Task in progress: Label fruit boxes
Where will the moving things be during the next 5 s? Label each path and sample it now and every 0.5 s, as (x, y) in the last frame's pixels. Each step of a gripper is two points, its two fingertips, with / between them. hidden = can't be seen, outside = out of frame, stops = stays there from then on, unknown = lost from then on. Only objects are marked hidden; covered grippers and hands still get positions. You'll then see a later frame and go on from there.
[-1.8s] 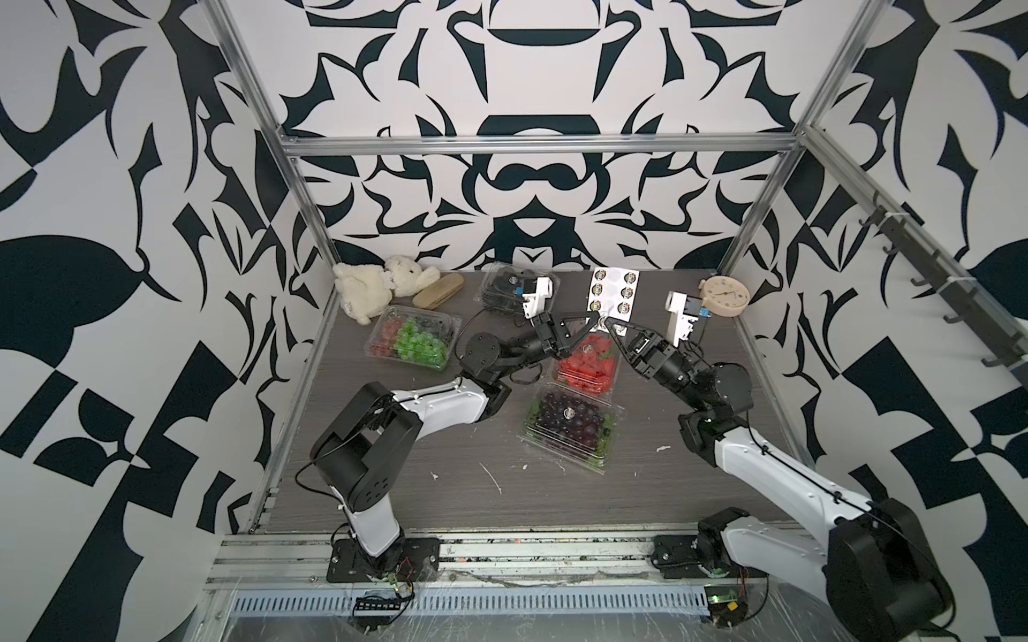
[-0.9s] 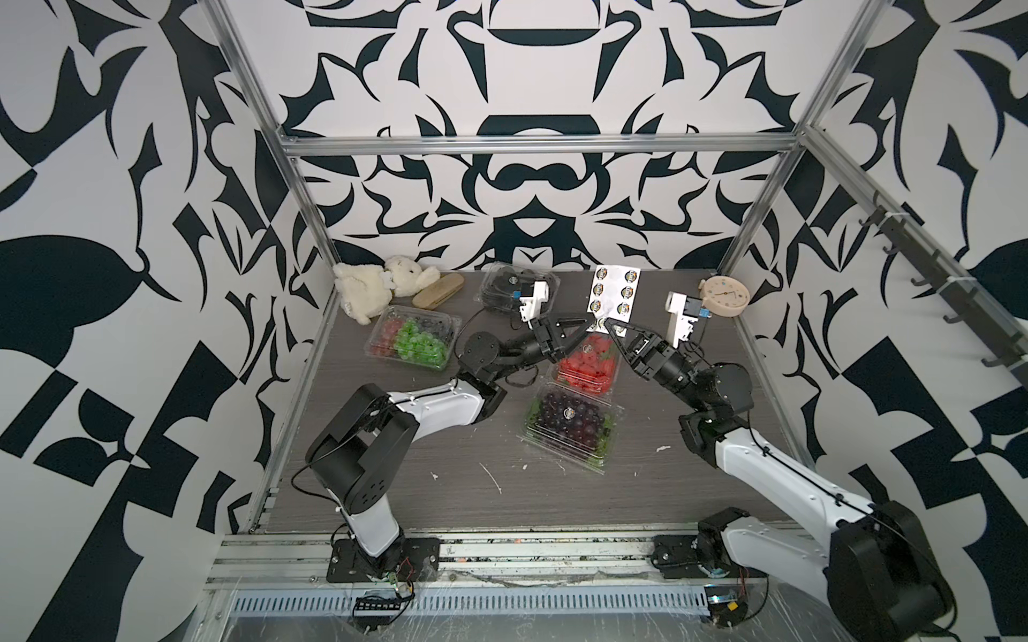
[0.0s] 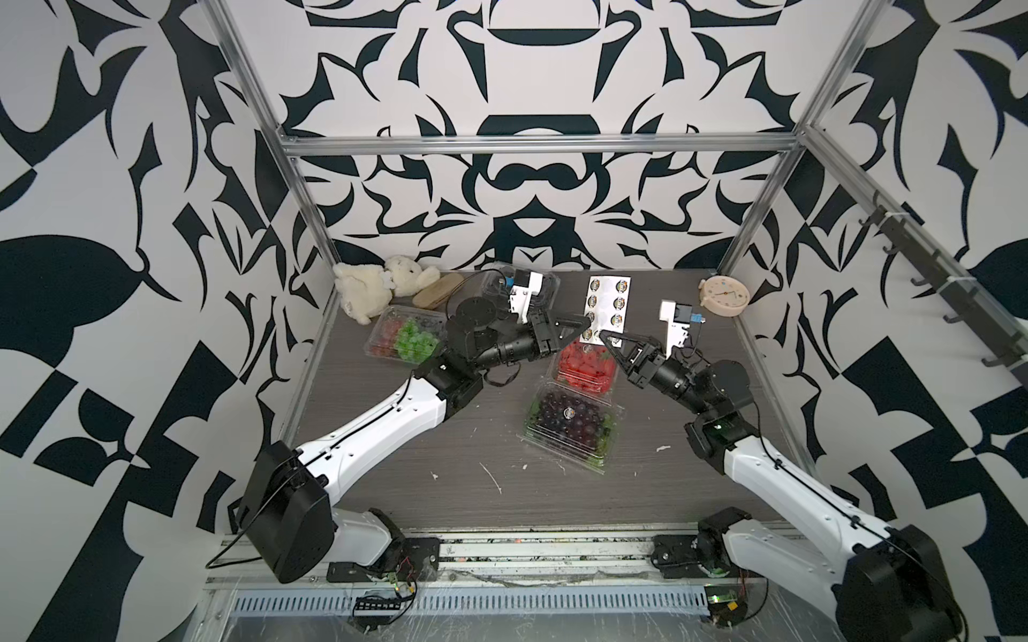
small round fruit sticker: (588, 332) (591, 332) hidden hidden hidden hidden hidden hidden hidden (584, 330) (532, 313)
left gripper: (589, 319)/(588, 326) (593, 325)/(592, 330) (597, 326)/(595, 331) (600, 327)/(598, 332) (601, 327)/(599, 332) (600, 328)/(598, 333) (599, 329)/(597, 334) (597, 330)/(595, 335) (596, 331)/(594, 335) (583, 326)/(582, 331) (527, 311)/(527, 316)

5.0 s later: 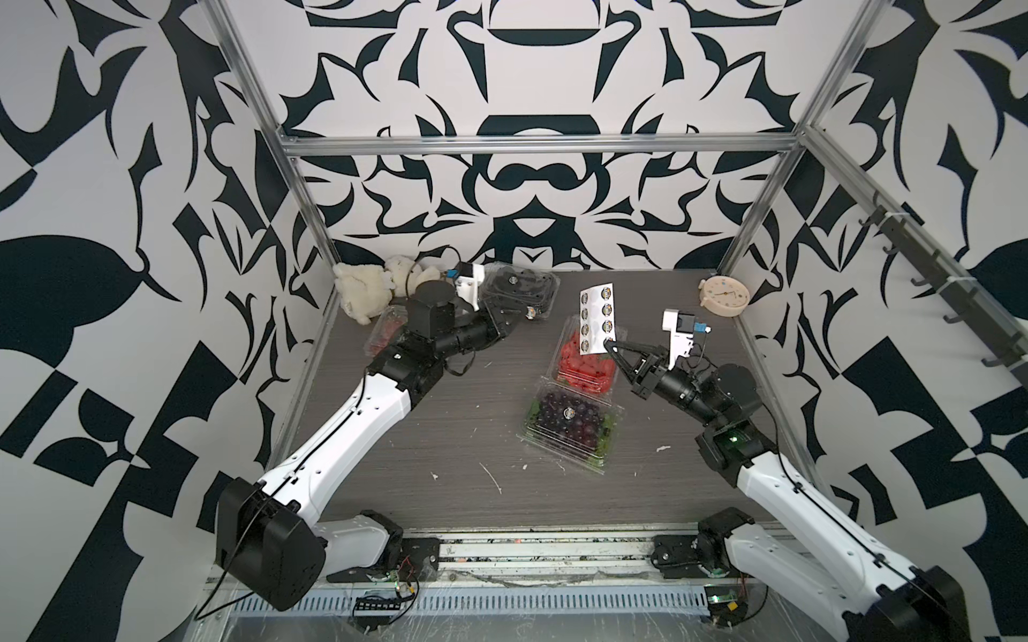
small round fruit sticker: (532, 313) (447, 307) (413, 319) (415, 324) stops
left gripper: (527, 311)/(527, 316) (443, 303)/(443, 308) (410, 316)/(410, 321) (412, 321)/(412, 326) (413, 324)/(413, 329) (415, 323)/(413, 327) (416, 323)/(413, 326) (415, 323)/(412, 326) (414, 323)/(411, 326) (416, 323)/(412, 326) (422, 320)/(415, 326)

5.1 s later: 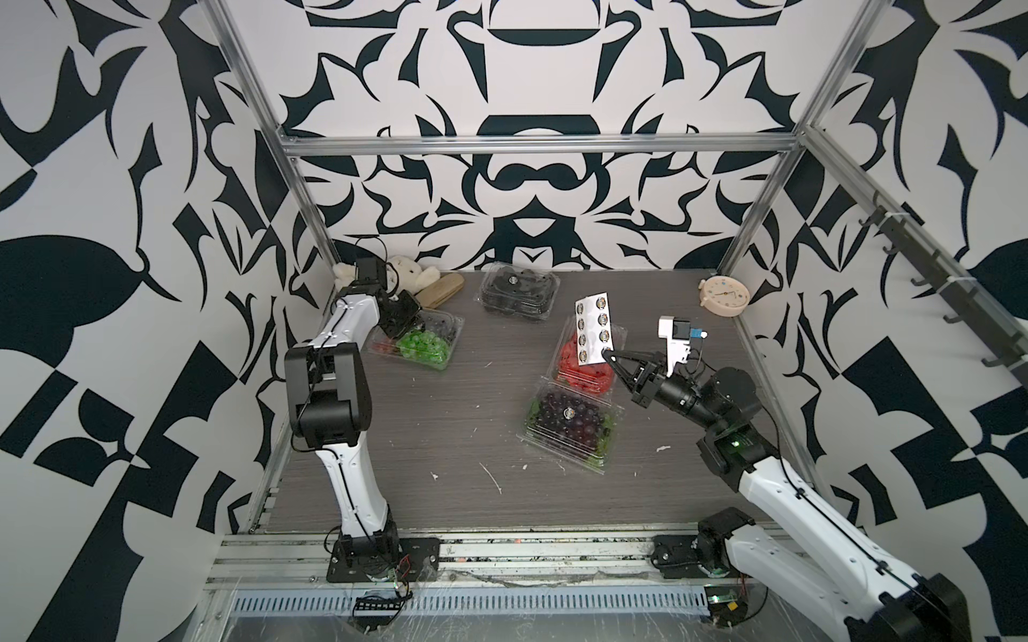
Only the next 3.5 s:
white sticker sheet: (594, 329) (593, 329) (642, 334) (643, 354) (644, 373) (644, 385) stops
left gripper: (424, 319)/(416, 326) (432, 308)/(422, 318) (448, 310)/(439, 324) (430, 333)/(429, 346) (412, 357)/(419, 367) (398, 367)/(410, 375) (388, 358)/(403, 362) (379, 348)/(397, 348)
right gripper: (604, 350)/(601, 355) (604, 350)/(601, 355) (646, 350)/(642, 355) (656, 357)/(651, 366) (667, 363)/(659, 378) (671, 368)/(661, 384) (666, 369)/(654, 381) (660, 371)/(647, 377)

